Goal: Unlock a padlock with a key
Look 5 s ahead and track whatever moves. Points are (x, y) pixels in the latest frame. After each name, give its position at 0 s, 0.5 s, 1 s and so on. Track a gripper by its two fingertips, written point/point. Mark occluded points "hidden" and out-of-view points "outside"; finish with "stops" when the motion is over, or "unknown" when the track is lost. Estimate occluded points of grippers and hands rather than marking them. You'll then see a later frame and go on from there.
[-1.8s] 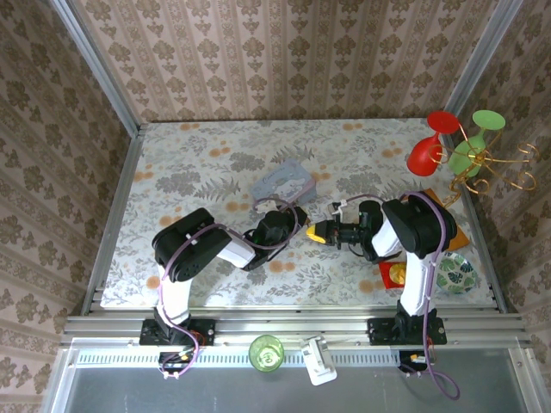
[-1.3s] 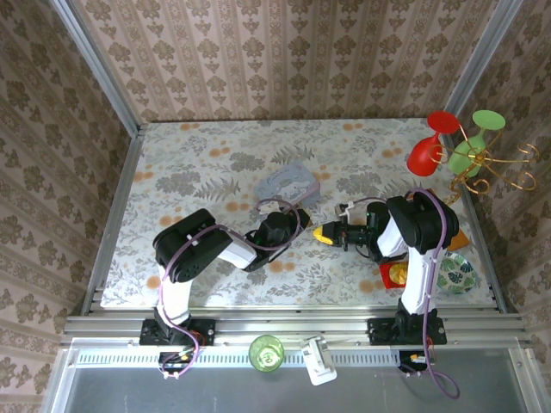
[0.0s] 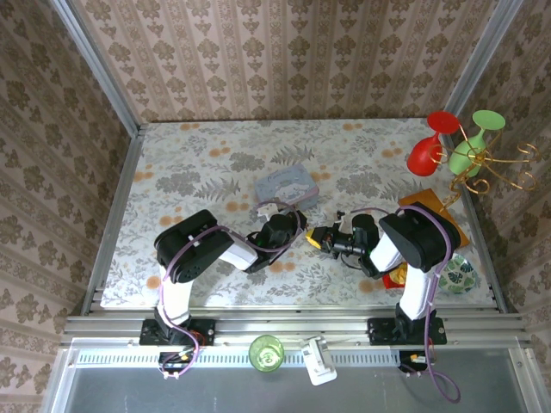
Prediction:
small brass padlock: hidden hidden hidden hidden hidden hidden hidden hidden (313, 221) (311, 214) (309, 207)
robot's left gripper: (303, 215)/(304, 214) (305, 213)/(306, 211) (306, 215)/(308, 214) (307, 216)/(308, 215) (307, 212)/(308, 211) (310, 211)/(311, 210) (311, 211)/(312, 210) (310, 213)/(311, 212) (310, 208)/(311, 206) (305, 198)/(306, 197) (302, 194)/(303, 193)
robot's right gripper: (307, 234)/(307, 234) (310, 231)/(310, 231) (311, 234)/(311, 234) (310, 235)/(310, 235) (310, 231)/(310, 231) (315, 229)/(315, 229) (319, 227)/(319, 227) (317, 231)/(317, 231) (318, 225)/(318, 225) (315, 214)/(315, 214) (312, 209)/(312, 209)

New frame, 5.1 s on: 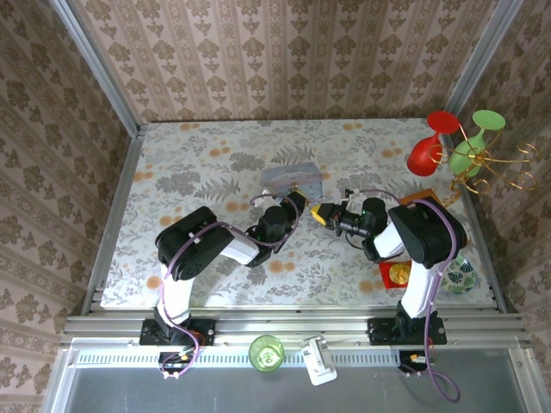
light blue tin box: (292, 183) (291, 182) (290, 182) (290, 182) (291, 182) (294, 184) (298, 187) (302, 188) (305, 189) (307, 190) (311, 190)
small brass padlock: (308, 206) (307, 204) (306, 204) (305, 204) (306, 205) (309, 208) (314, 212) (317, 214) (319, 214) stops
robot's left gripper: (302, 194)/(303, 193) (300, 193)/(301, 192) (299, 192)/(300, 191) (299, 193)/(300, 191) (299, 194)/(300, 192) (305, 197)/(305, 196) (309, 201)/(310, 200) (312, 204)/(313, 203) (314, 203)/(314, 202) stops
robot's right gripper: (312, 209)/(312, 209) (310, 207)/(310, 207) (308, 207)/(308, 207) (307, 208)/(307, 208) (306, 210)/(306, 210) (312, 212)/(312, 212) (317, 216)/(317, 216) (321, 218)/(321, 218) (323, 217)/(323, 217) stops

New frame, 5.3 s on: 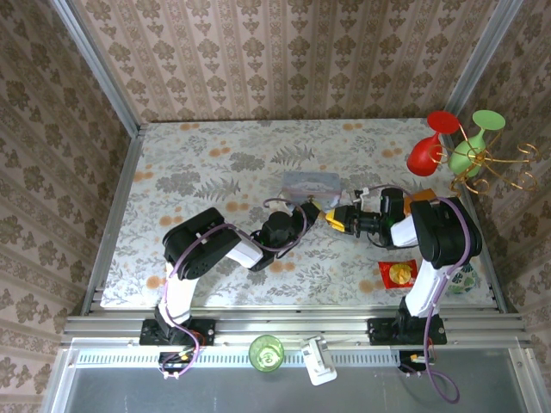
small brass padlock: (323, 215) (321, 219) (312, 220) (308, 224) (306, 225) (306, 225) (306, 225) (306, 225) hidden (306, 225) (306, 225)
robot's left gripper: (319, 206)/(320, 205) (321, 207)/(322, 207) (310, 210)/(311, 209) (308, 214)/(310, 213) (296, 217)/(302, 214) (291, 218)/(298, 216) (302, 220)/(308, 222) (308, 224)/(320, 231) (312, 225)/(318, 228) (306, 225)/(307, 225) (289, 230)/(301, 240)
robot's right gripper: (327, 215)/(327, 218) (331, 219)/(331, 219) (332, 221)/(336, 222) (327, 234)/(335, 233) (323, 232)/(329, 231) (325, 234)/(325, 234) (321, 216)/(321, 216) (312, 213)/(312, 213) stops

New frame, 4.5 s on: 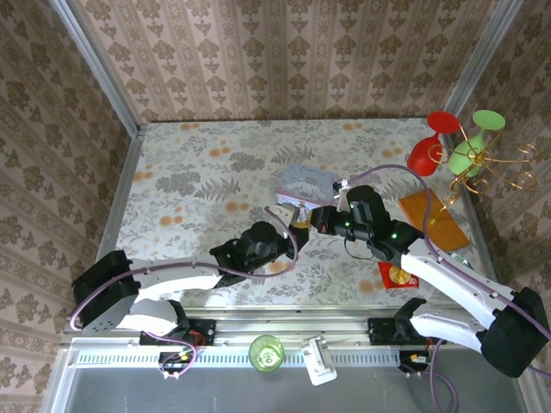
robot's left gripper: (306, 225)/(307, 225) (289, 231)/(301, 240) (295, 224)/(303, 234) (268, 223)/(277, 229) (271, 217)/(282, 224) (291, 225)/(296, 234) (300, 231)/(302, 237) (302, 233)/(303, 234) (303, 232)/(303, 232) (301, 231)/(304, 248) (304, 227)/(307, 244)
robot's right gripper: (310, 214)/(310, 214) (309, 214)/(309, 214) (306, 217)/(306, 217) (311, 222)/(311, 222) (306, 210)/(306, 210) (308, 216)/(308, 216) (307, 216)/(307, 216) (306, 219)/(306, 219) (305, 221)/(305, 221) (304, 221)/(304, 221) (299, 221)/(299, 221)

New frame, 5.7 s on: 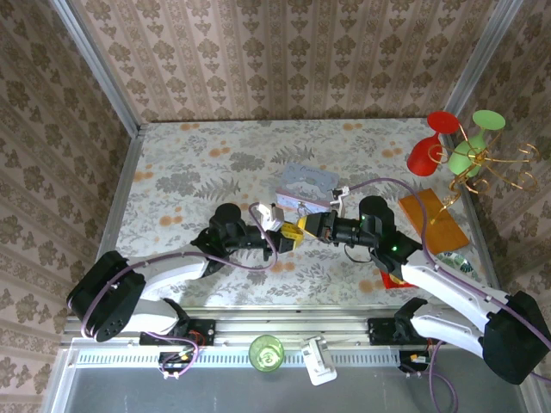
small silver key: hidden hidden (294, 245) (295, 248) (295, 253) (295, 257) (295, 258) (295, 258) (301, 249) (321, 232) (328, 231)
robot's left gripper: (303, 233)/(304, 236) (297, 234)/(297, 234) (292, 244)/(292, 244) (288, 257)/(288, 257) (293, 259)/(293, 259) (292, 259)/(292, 259) (291, 260)/(291, 260) (289, 247)/(291, 261) (268, 204)/(285, 214) (275, 225)/(296, 223) (294, 214)/(310, 210)
robot's right gripper: (298, 222)/(298, 222) (303, 224)/(304, 224) (310, 221)/(320, 211) (305, 251)/(306, 236) (298, 260)/(298, 252) (298, 258)/(298, 254) (298, 258)/(298, 257) (298, 258)/(298, 258) (308, 250)/(308, 250) (330, 230)/(330, 230) (334, 235)/(334, 235)

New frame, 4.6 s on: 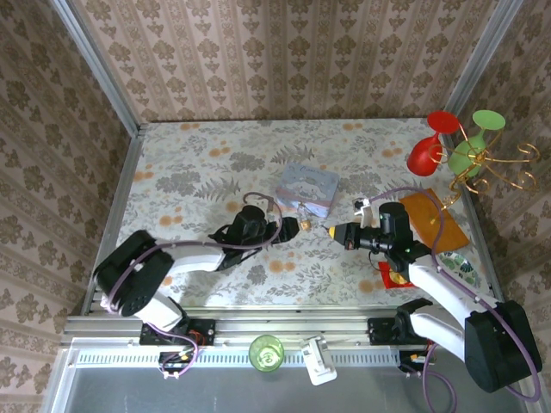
small brass padlock: (306, 225) hidden hidden hidden hidden hidden hidden (320, 221) (318, 221) (314, 222) (313, 222)
small silver key: (325, 228) (328, 231) (331, 235) (332, 235) (332, 235) (333, 236) (334, 237) (335, 239) (330, 234) (323, 228) (320, 226)
robot's left gripper: (278, 225)/(297, 222) (296, 211)/(312, 207) (303, 216)/(314, 213) (303, 217)/(310, 213) (307, 215)/(314, 210) (312, 216)/(315, 214) (315, 220)/(321, 215) (320, 217)/(320, 217) (313, 217)/(313, 217) (308, 219)/(308, 219) (307, 218)/(307, 218)
robot's right gripper: (331, 229)/(331, 229) (334, 234)/(334, 234) (336, 236)/(336, 236) (337, 236)/(337, 236) (337, 236)/(337, 236) (338, 236)/(338, 236) (338, 237)/(338, 237) (340, 236)/(340, 236) (335, 238)/(335, 238) (327, 231)/(327, 231) (325, 227)/(325, 227)

